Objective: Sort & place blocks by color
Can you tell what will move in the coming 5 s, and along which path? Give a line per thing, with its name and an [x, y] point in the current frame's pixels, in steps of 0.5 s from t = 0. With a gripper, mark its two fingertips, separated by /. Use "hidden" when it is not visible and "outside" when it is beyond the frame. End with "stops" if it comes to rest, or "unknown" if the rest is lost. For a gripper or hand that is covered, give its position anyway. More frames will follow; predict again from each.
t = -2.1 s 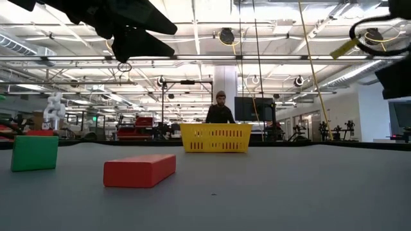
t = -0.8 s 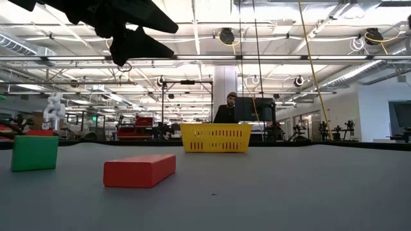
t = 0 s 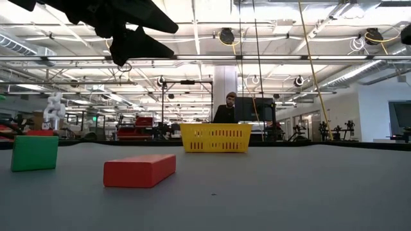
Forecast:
robot's left gripper: [174, 53]/[177, 29] [168, 15]/outside [180, 25]/outside [185, 4]/outside [185, 3]/outside [186, 1]/outside [187, 1]/outside outside outside outside outside
robot's right gripper: outside outside outside outside outside outside outside outside/[336, 6] outside outside outside

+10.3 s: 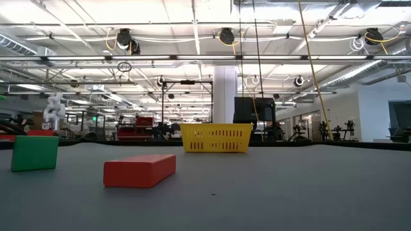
green block: [35, 153] [35, 153] [35, 153] [35, 153] [35, 153] [34, 153] [32, 154] [39, 150] [62, 137] hidden hidden
robot's left gripper: outside outside outside [54, 75]/[58, 60] [51, 104]/[52, 99] [44, 135]/[46, 134] [41, 157]/[44, 157] [38, 156]/[37, 158] [128, 108]/[133, 99] outside outside

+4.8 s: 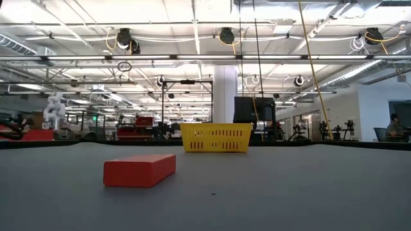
red block: [140, 170] [140, 170] [140, 170] [140, 170] [140, 170] [140, 170] [140, 170] [140, 170] [140, 170] [138, 169] [118, 168]
robot's left gripper: outside outside outside outside outside outside outside [162, 48]/[177, 8] [136, 141]/[169, 124] [121, 169]/[159, 158] [113, 178]/[150, 173]
robot's right gripper: outside outside outside outside outside outside outside outside outside/[361, 35] outside/[304, 39] outside/[301, 38]

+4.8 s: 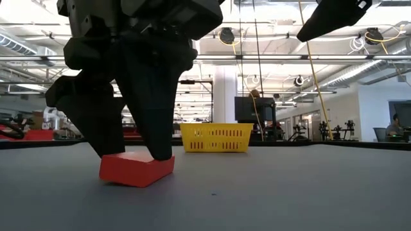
red block: [137, 168] [91, 168] [45, 168] [27, 167] [27, 167] [62, 163] [121, 156] [180, 150] [215, 146] stops
robot's left gripper: [117, 178]/[157, 169] [93, 179]/[124, 180] [85, 141]/[100, 138] [42, 132]/[42, 122] [30, 171]/[23, 182] [73, 166]/[73, 169] [181, 105]/[185, 105] [205, 103]/[208, 104] [203, 102]/[210, 105] [217, 75]/[220, 71] [191, 59]/[192, 56]
robot's right gripper: outside/[303, 39] outside/[300, 38] [317, 7]/[299, 41] [341, 64]/[317, 88] [338, 53]/[314, 82] [338, 54]/[314, 82] [336, 55]/[312, 82] [323, 60]/[303, 83] [323, 62]/[302, 83] [304, 64]/[293, 77] [274, 100]/[273, 101]

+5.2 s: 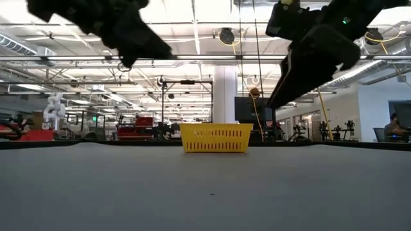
robot's left gripper: [173, 55]/[173, 52] [131, 45]/[131, 44] [108, 63]/[108, 62] [101, 62]/[101, 62] [96, 64]/[96, 64] [93, 68]/[92, 67] [92, 68]/[91, 68] stops
robot's right gripper: [274, 107]/[271, 106] [271, 72]/[271, 72] [306, 73]/[306, 73] [319, 56]/[319, 56] [326, 63]/[325, 63] [330, 68]/[330, 68] stops

